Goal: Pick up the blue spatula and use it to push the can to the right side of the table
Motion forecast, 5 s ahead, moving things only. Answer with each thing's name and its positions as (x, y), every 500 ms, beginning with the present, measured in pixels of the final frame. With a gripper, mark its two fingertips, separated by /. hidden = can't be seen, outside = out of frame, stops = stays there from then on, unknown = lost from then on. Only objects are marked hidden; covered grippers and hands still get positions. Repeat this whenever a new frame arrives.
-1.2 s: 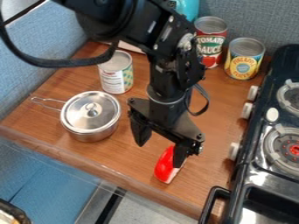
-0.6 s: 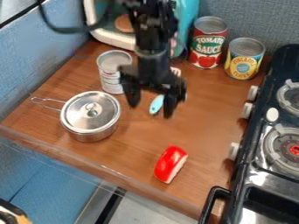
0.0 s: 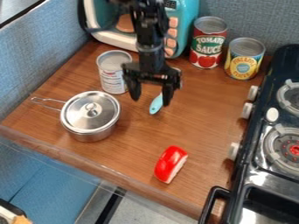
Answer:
blue spatula with white head: (164, 91) (160, 88) (138, 74) (116, 60) (100, 54) (92, 60) (84, 66) (132, 66) (165, 66) (138, 58) (115, 57)
can with white and green dotted label: (115, 72) (115, 72) (115, 72) (115, 72) (115, 72) (115, 72) (115, 72) (137, 77) (141, 79) (141, 79) (145, 80)
black robot gripper: (135, 100)/(166, 105) (135, 108)/(158, 112) (114, 96)/(135, 99) (94, 84)/(112, 86) (79, 78)/(95, 80) (72, 82)/(87, 83) (65, 86)/(79, 87) (113, 85)/(128, 88) (144, 86)/(159, 90) (118, 78)/(133, 81) (96, 76)/(111, 80)

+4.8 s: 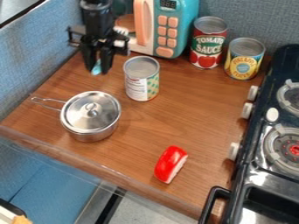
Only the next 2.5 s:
blue spatula with white head: (109, 51) (125, 67) (150, 78) (185, 84) (200, 91) (173, 87)
can with white and green dotted label: (141, 79) (151, 82) (172, 87) (206, 94) (224, 100) (224, 100)
black robot gripper: (90, 71)/(105, 73) (106, 85)/(120, 89) (131, 96)/(145, 100) (165, 102)/(180, 106) (181, 110)/(195, 115) (155, 105)/(168, 109)

